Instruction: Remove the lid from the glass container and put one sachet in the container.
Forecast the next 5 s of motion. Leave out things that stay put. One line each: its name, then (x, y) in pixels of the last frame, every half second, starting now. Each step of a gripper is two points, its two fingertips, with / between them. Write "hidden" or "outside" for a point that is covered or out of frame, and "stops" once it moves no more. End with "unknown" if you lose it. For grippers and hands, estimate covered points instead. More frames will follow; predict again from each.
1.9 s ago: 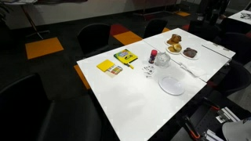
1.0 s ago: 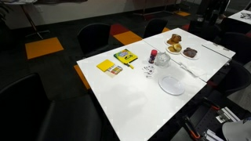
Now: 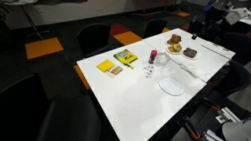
gripper: (202, 33)/(194, 38) (194, 38)/(189, 43) (191, 36)/(187, 42) (186, 40)/(181, 46) (180, 40)/(174, 44) (178, 44)/(172, 48) (176, 47)/(171, 50) (173, 47)/(170, 50) (173, 48)/(170, 51) (169, 48)/(166, 52) (165, 52)/(161, 57)

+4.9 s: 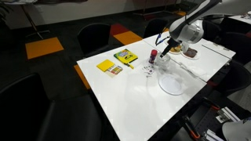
gripper: (165, 52)/(161, 57) (169, 50)/(164, 55) (170, 48)/(165, 53) (171, 49)/(166, 53) (171, 50)/(166, 54) (169, 50)/(164, 54) (165, 52)/(163, 53) (162, 53)/(162, 53) (162, 52)/(161, 54) (165, 47)/(161, 51) (167, 48)/(163, 53)

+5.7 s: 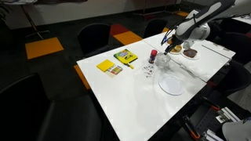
glass lid: (163, 57) (163, 57) (163, 57) (163, 57) (163, 57) (163, 57) (163, 56) (163, 56) (164, 55) (163, 54) (159, 49)
gripper: (168, 52)/(165, 54) (167, 53)/(167, 54) (168, 53)/(166, 54) (170, 51)/(165, 55) (171, 50)/(166, 54) (170, 50)/(165, 54) (168, 51)/(164, 53) (166, 51)/(165, 52) (165, 51)/(165, 52) (165, 49)/(164, 50) (161, 45)/(160, 45)

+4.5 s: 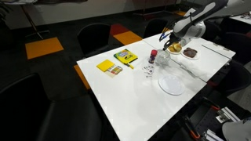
glass lid: (163, 54) (159, 48) (157, 46) (154, 48) (152, 50) stops
gripper: (165, 49)/(164, 50) (161, 44)/(160, 45) (159, 41)/(158, 42) (156, 44)/(155, 44) (155, 46)/(153, 47) (155, 41)/(150, 44) (153, 36)/(148, 38) (153, 37)/(149, 40) (150, 46)/(146, 49) (148, 59)/(145, 63) (153, 65)/(150, 71)

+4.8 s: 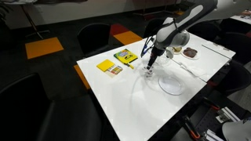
white sachet: (151, 71) (151, 71) (151, 71) (150, 71) (150, 72) (149, 70) (149, 66) (152, 59) (160, 55) (174, 53) (176, 51)
gripper: (151, 64)/(148, 69) (154, 65)/(151, 71) (154, 65)/(150, 71) (153, 67)/(149, 73) (152, 70)/(149, 73) (150, 70)/(150, 71) (149, 66)/(149, 66) (150, 59)/(150, 59) (160, 54)/(159, 55) (175, 52)/(174, 52) (177, 51)/(176, 52)

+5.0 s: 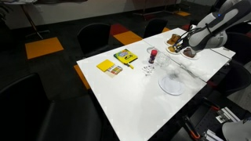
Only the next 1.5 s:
white sachet: (176, 51) (169, 53) (163, 57) (162, 60)
gripper: (177, 51)/(176, 52) (169, 52)/(169, 52) (166, 53)/(162, 55) (166, 51)/(160, 54)

